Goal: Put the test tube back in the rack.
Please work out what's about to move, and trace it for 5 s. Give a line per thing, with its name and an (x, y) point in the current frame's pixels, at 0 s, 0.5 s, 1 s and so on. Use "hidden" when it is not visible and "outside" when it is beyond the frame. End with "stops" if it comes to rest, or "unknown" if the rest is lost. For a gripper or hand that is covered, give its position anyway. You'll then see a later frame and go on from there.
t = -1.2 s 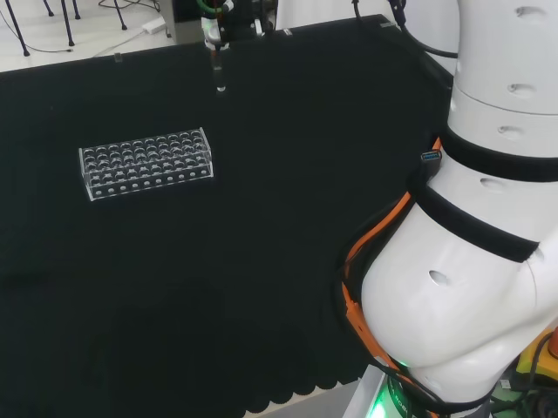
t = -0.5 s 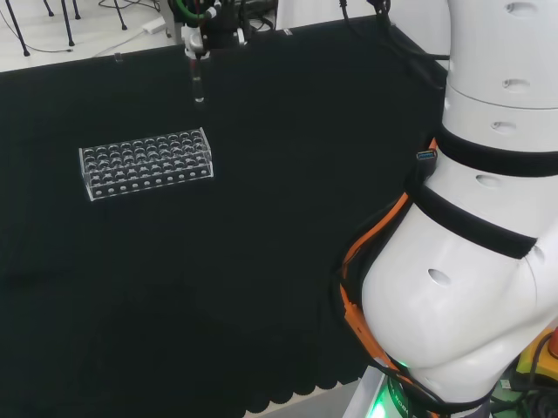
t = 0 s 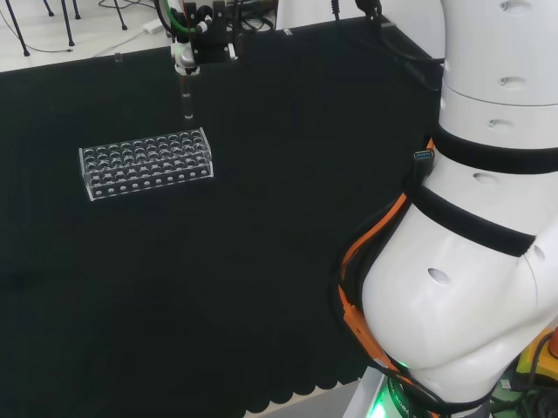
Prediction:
clear test tube: (186, 92) (186, 102) (184, 108) (182, 115) (183, 119) (184, 122) (185, 125) (187, 127) (184, 135) (187, 143) (189, 146)
robot's hand: (191, 61) (191, 70) (188, 73) (184, 85) (189, 87) (191, 93) (191, 95) (190, 95) (185, 103) (189, 114) (194, 117)

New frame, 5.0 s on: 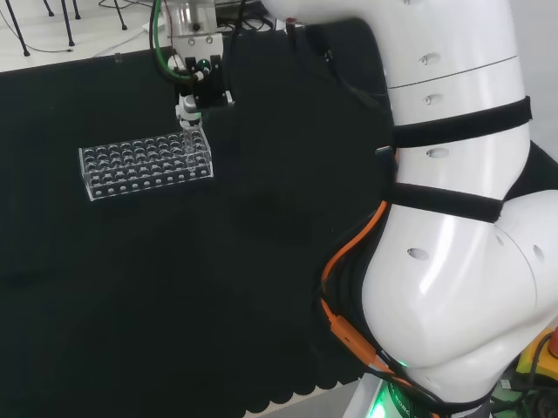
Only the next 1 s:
robot's hand: (194, 117) (189, 131) (174, 122)

